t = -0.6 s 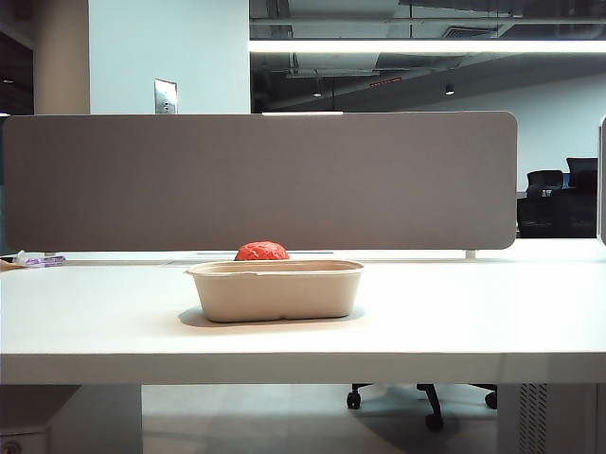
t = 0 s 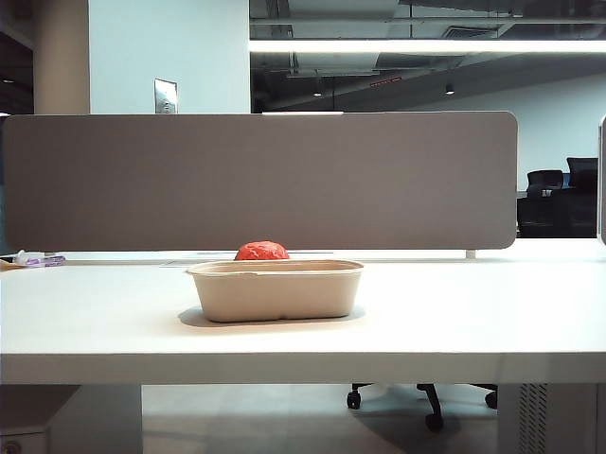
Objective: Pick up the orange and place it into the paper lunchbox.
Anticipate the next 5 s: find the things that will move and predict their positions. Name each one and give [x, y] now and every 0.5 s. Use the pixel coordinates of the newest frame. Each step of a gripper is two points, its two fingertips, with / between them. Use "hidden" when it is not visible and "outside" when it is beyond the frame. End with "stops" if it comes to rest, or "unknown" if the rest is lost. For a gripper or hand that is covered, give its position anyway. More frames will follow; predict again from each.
wrinkled orange: [261, 268] [261, 268] [261, 268] [261, 268] [261, 268] [261, 268] [261, 268] [262, 267] [270, 230] [281, 196] [287, 269]
robot's left gripper: outside outside outside outside [95, 22]/[95, 22] [196, 93]/[197, 93] [234, 215]/[287, 197] [236, 256]/[290, 241] [250, 266]/[291, 255] [264, 186]/[301, 171] [269, 265]/[312, 253]
robot's right gripper: outside outside outside outside outside outside outside outside outside [410, 2]/[410, 2] [413, 2]/[413, 2]

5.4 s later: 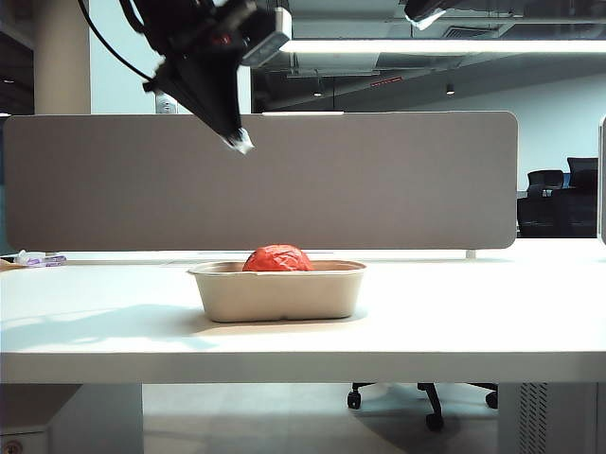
robot's left gripper: [236, 150]/[239, 149] [195, 172]/[195, 172] [126, 140]/[127, 140] [102, 122]/[102, 122] outside outside stops
robot's right gripper: [415, 4]/[415, 4] outside outside outside outside outside outside outside outside outside outside

